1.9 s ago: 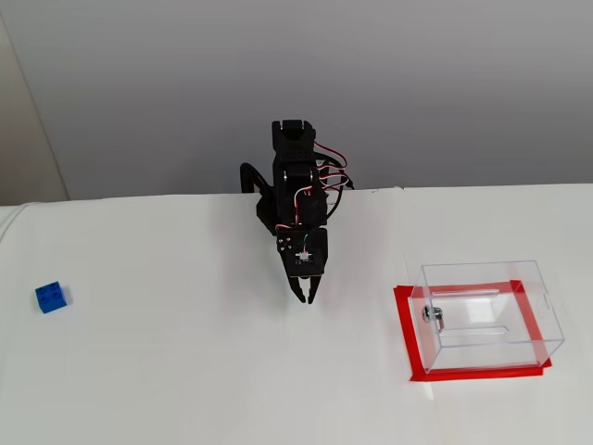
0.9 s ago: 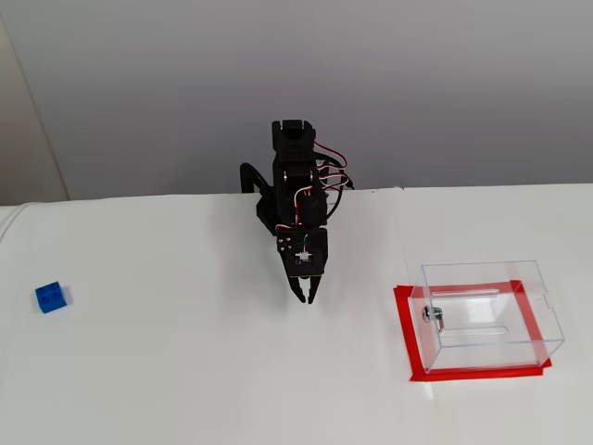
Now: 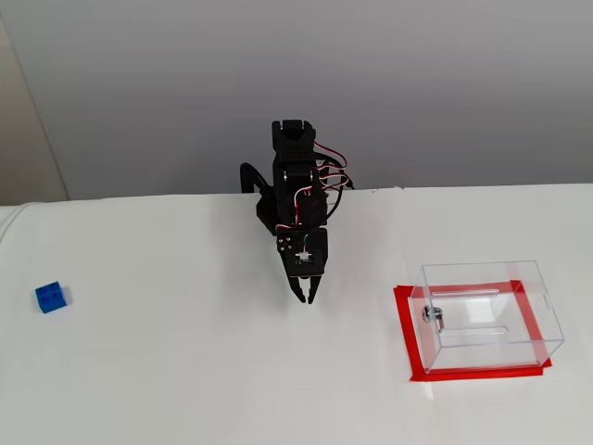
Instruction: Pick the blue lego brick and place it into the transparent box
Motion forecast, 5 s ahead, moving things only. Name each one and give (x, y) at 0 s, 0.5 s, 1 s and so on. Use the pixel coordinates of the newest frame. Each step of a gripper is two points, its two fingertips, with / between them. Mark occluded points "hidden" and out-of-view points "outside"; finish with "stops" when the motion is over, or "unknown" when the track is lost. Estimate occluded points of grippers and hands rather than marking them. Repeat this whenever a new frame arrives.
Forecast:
gripper: (306, 300)/(306, 300) (306, 300)/(306, 300) (306, 300)/(306, 300) (306, 300)/(306, 300) (306, 300)/(306, 300) (306, 300)/(306, 300) (306, 300)/(306, 300) (307, 298)/(306, 298) (298, 295)/(297, 295) (288, 292)/(287, 291) (213, 283)/(213, 283)

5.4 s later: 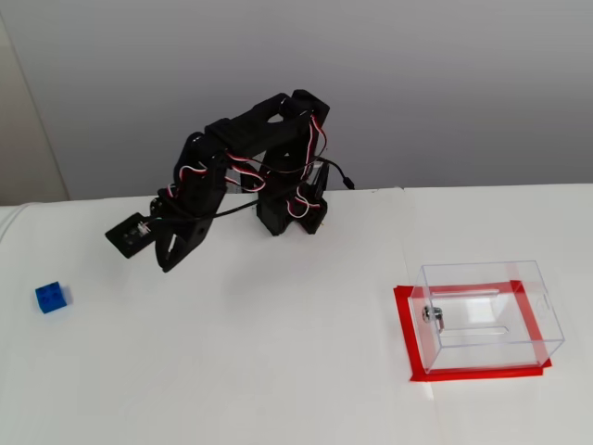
gripper: (162, 270)/(162, 269) (101, 272)/(101, 272) (72, 266)/(53, 249) (68, 284)/(40, 262) (54, 294)/(32, 269) (54, 311)/(33, 286) (52, 316)/(32, 291) (52, 316)/(36, 298) (52, 311)/(38, 293) (57, 313)/(43, 296) (58, 313)/(49, 302)

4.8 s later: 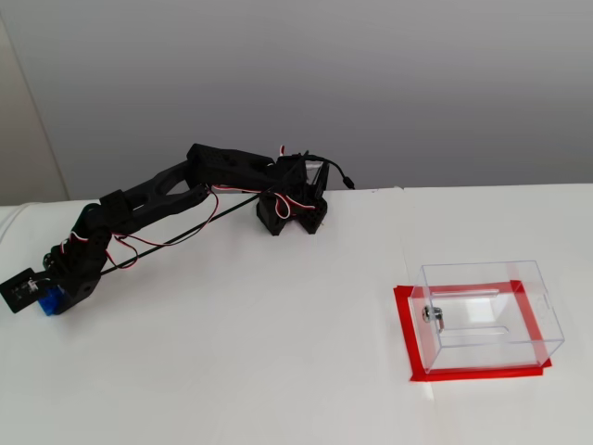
blue lego brick: (52, 299) (50, 299) (57, 301) (100, 307) (221, 327) (346, 332) (443, 300) (475, 274) (489, 269) (490, 286) (477, 336)
gripper: (58, 313)/(49, 302) (56, 315)/(47, 305) (53, 315)/(40, 303) (105, 330)/(87, 321) (226, 348)/(205, 344) (358, 349)/(339, 353) (451, 313)/(440, 322) (476, 272)/(470, 283) (489, 268)/(485, 280) (491, 276)/(487, 287) (491, 276)/(486, 291)

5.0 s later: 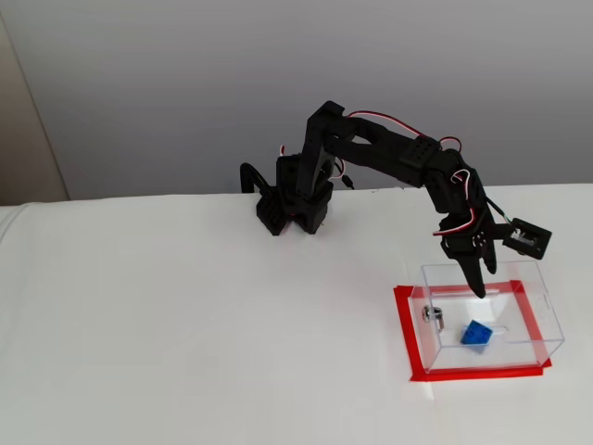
gripper: (491, 276)/(486, 291) (490, 279)/(487, 286) (435, 277)/(435, 278) (341, 265)/(341, 265) (324, 280)/(324, 280) (315, 295)/(314, 295) (306, 300)/(306, 300) stops

